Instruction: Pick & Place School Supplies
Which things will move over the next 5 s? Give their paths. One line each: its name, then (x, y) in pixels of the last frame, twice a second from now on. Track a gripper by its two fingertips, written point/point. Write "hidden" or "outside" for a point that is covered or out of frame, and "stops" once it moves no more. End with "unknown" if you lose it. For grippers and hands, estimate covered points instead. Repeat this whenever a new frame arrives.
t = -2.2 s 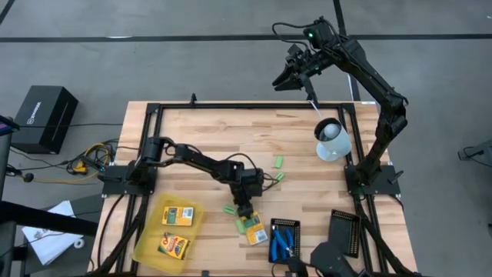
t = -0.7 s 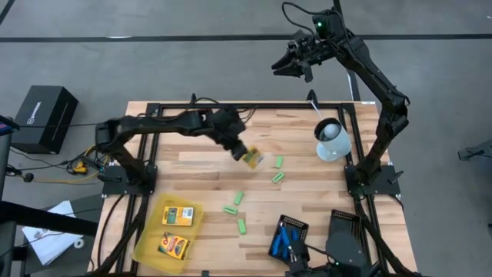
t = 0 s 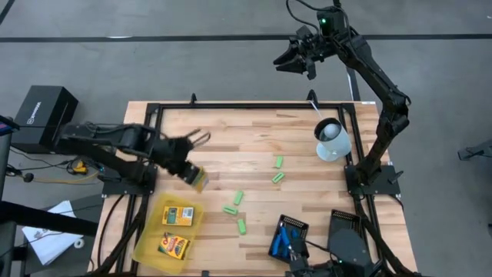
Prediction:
yellow crayon box: (198, 179) (188, 215) (181, 233) stops
robot's left gripper: (194, 175)/(194, 175) (181, 210)/(181, 210) (177, 228)/(178, 228) (171, 223)/(178, 228) (213, 160)/(217, 162) (236, 151)/(236, 151) (244, 169)/(244, 169) (242, 181)/(242, 181) (237, 190)/(237, 190) (236, 194)/(236, 194) (238, 196)/(238, 196)
robot's right gripper: (276, 69)/(273, 64) (276, 71)/(273, 66) (276, 71)/(273, 66) (276, 70)/(273, 65) (273, 60)/(271, 54) (270, 55)/(269, 52) (266, 59)/(265, 55) stops

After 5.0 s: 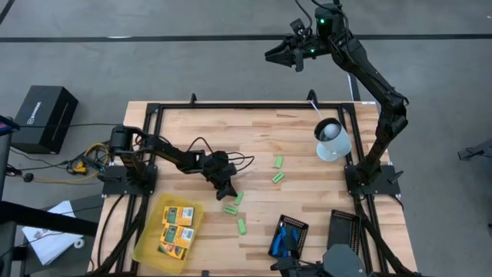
robot's left gripper: (238, 196)/(238, 196) (238, 196)/(238, 196) (237, 196)/(237, 196) (233, 196)/(233, 196) (233, 196)/(233, 196) (240, 194)/(240, 194) (269, 171)/(269, 171) (270, 175)/(270, 175) (240, 178)/(240, 178) (239, 194)/(239, 194) (236, 195)/(236, 195)
robot's right gripper: (266, 59)/(265, 55) (266, 59)/(265, 55) (266, 59)/(265, 55) (266, 59)/(265, 55) (266, 59)/(265, 55) (266, 59)/(265, 55) (266, 59)/(265, 55) (266, 61)/(265, 58) (264, 64)/(264, 60) (260, 67)/(259, 64) (260, 67)/(259, 64)

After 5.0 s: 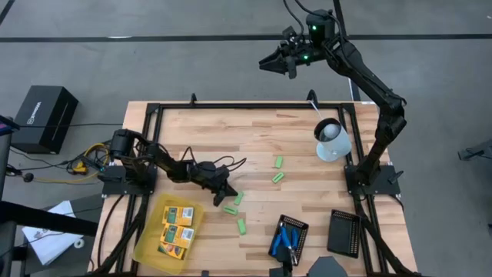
robot's left gripper: (236, 195)/(236, 195) (234, 197)/(234, 197) (233, 198)/(233, 198) (232, 199)/(232, 199) (231, 200)/(231, 200) (231, 202)/(231, 202) (228, 203)/(228, 203) (225, 205)/(225, 205) (202, 205)/(202, 205) (207, 175)/(207, 175) (239, 132)/(240, 138)

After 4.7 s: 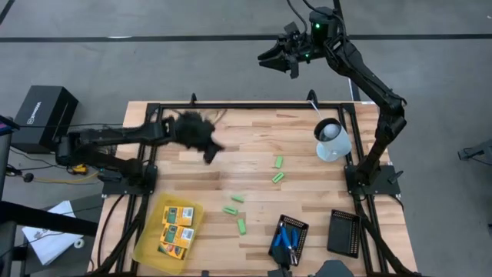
green eraser: (237, 199) (237, 199) (237, 199) (237, 199) hidden hidden (237, 199) (237, 199) (238, 198) (248, 162) (251, 143)
robot's left gripper: (225, 148)/(225, 149) (246, 135)/(247, 146) (239, 173)/(234, 185) (237, 185)/(234, 196) (239, 193)/(237, 202) (238, 193)/(236, 202) (232, 196)/(230, 203) (233, 196)/(232, 203) (234, 198)/(233, 199) (244, 165)/(244, 166) (247, 145)/(247, 146)
robot's right gripper: (260, 64)/(258, 59) (259, 62)/(257, 58) (258, 63)/(257, 60) (257, 65)/(255, 61) (257, 65)/(256, 62) (257, 65)/(256, 61) (257, 65)/(256, 61) (257, 65)/(256, 61) (257, 65)/(256, 61) (257, 65)/(256, 60) (256, 48)/(253, 41)

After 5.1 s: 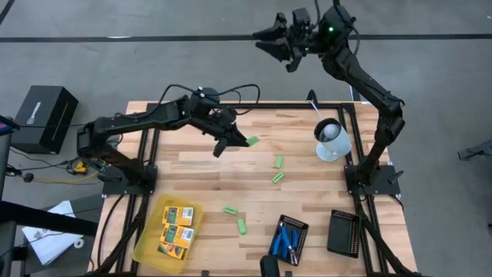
green eraser: (251, 141) (248, 131) (245, 120) (242, 110) (244, 108) (246, 109) (247, 103) (246, 100) (246, 98) (252, 100) (280, 129)
robot's left gripper: (249, 144)/(249, 145) (250, 136)/(250, 137) (236, 112)/(236, 112) (239, 114)/(239, 115) (242, 110)/(242, 110) (245, 112)/(245, 113) (245, 110)/(245, 111) (244, 103)/(244, 104) (244, 102)/(244, 103) (238, 93)/(239, 99) (221, 89)/(224, 95)
robot's right gripper: (257, 43)/(254, 35) (260, 73)/(258, 68) (267, 95)/(265, 90) (254, 104)/(251, 98) (250, 108)/(247, 103) (247, 109)/(244, 104) (246, 110)/(244, 105) (245, 107)/(244, 104) (245, 105)/(244, 104) (248, 98)/(247, 97) (278, 120)/(278, 120)

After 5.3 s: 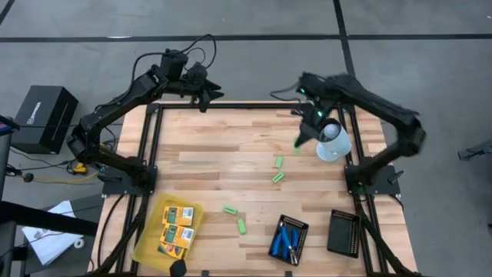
green eraser: (298, 146) (306, 163) (322, 198) (329, 210) (335, 223) hidden (338, 234) stops
robot's left gripper: (221, 89)/(223, 95) (223, 90)/(225, 96) (225, 93)/(227, 99) (228, 97)/(229, 103) (228, 97)/(229, 102) (227, 96)/(229, 102) (227, 95)/(229, 100) (227, 94)/(230, 99) (232, 100)/(233, 105) (239, 134)/(239, 136) (239, 142)/(239, 142)
robot's right gripper: (295, 147)/(295, 146) (305, 164)/(305, 164) (320, 199)/(321, 198) (328, 217)/(329, 217) (332, 227)/(333, 226) (348, 232)/(349, 231) (346, 237)/(352, 230) (314, 214)/(318, 210) (287, 168)/(291, 167) (274, 173)/(274, 173) (273, 183)/(273, 183)

